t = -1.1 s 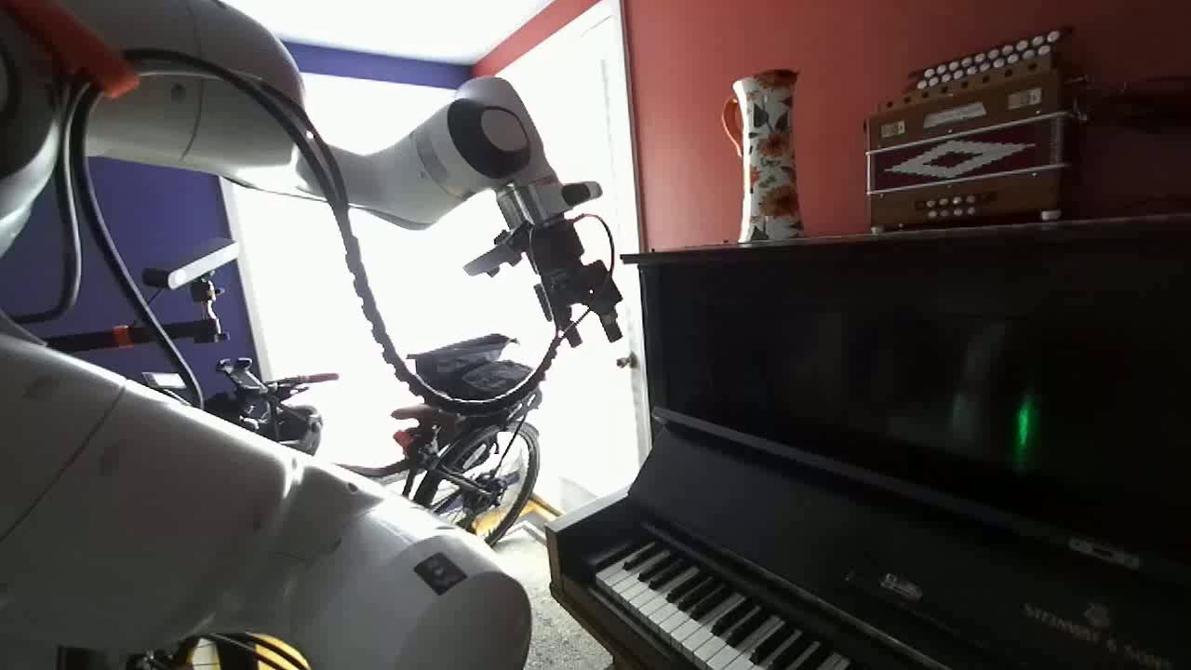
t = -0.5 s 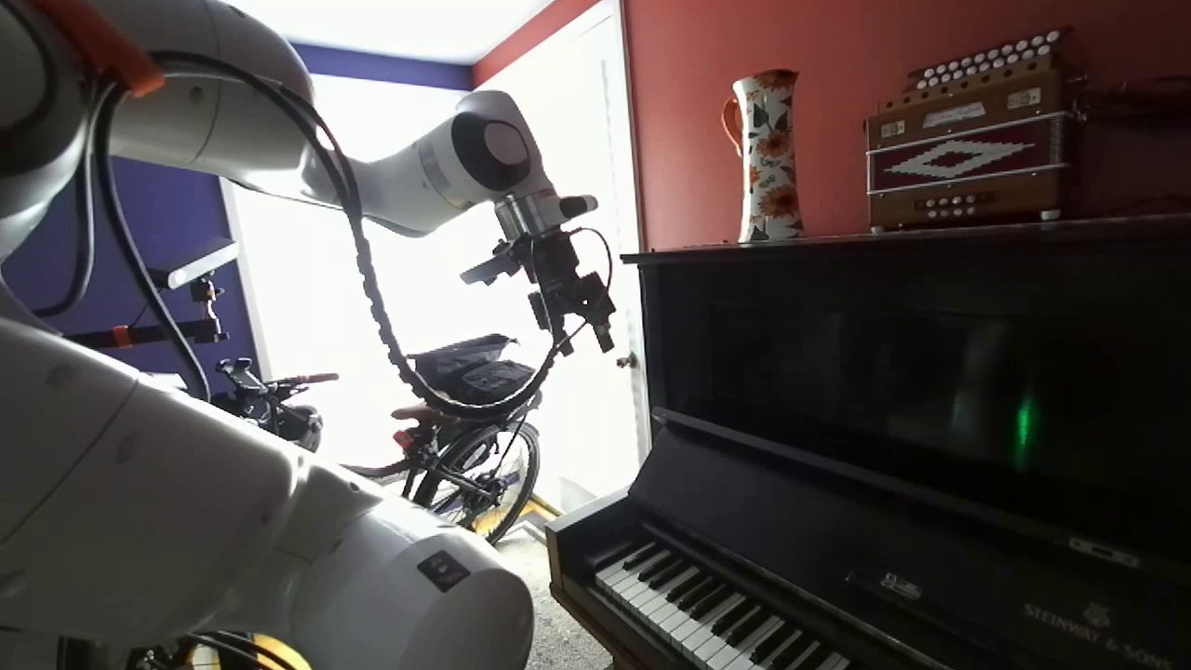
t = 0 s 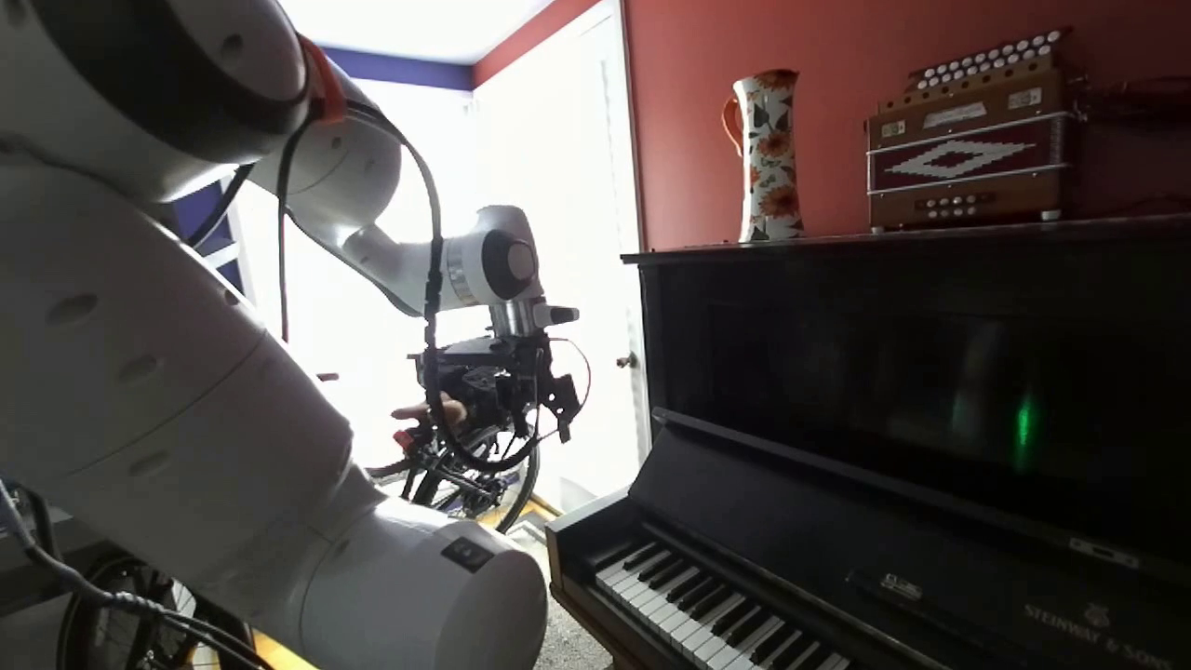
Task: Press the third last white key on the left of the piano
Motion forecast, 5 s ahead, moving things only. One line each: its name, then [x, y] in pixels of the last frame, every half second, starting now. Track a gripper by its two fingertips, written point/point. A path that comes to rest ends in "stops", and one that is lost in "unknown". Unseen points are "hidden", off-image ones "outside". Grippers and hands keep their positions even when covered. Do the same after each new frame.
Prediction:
gripper: [570, 440]/[529, 436] [562, 489]/[520, 483] [563, 490]/[521, 483] [581, 539]/[542, 532] [599, 558]/[585, 554] [607, 566]/[606, 566] [610, 576]/[609, 575] [619, 581]/[618, 581] [617, 584]/[617, 584] stops

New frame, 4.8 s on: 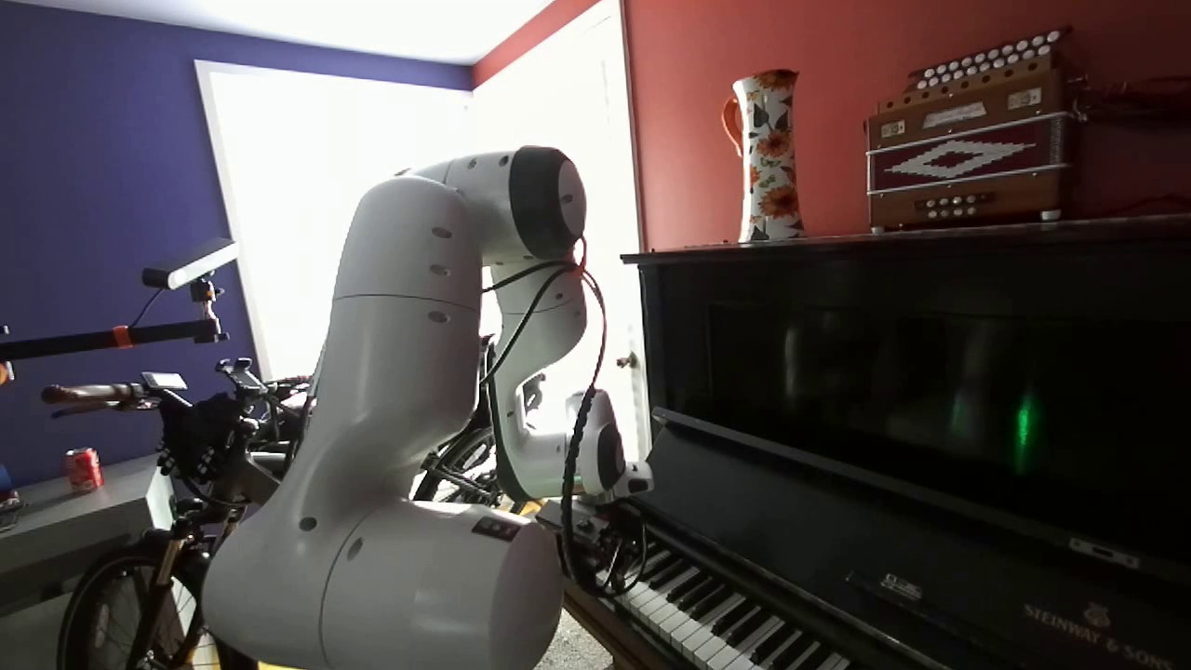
gripper: [620, 588]/[619, 587] [618, 593]/[618, 593] [618, 593]/[618, 593] [619, 593]/[618, 593] [625, 588]/[624, 588] [630, 574]/[629, 574] [638, 563]/[619, 553] [644, 550]/[609, 532] [633, 527]/[598, 512] [609, 504]/[577, 487] [604, 496]/[573, 480]

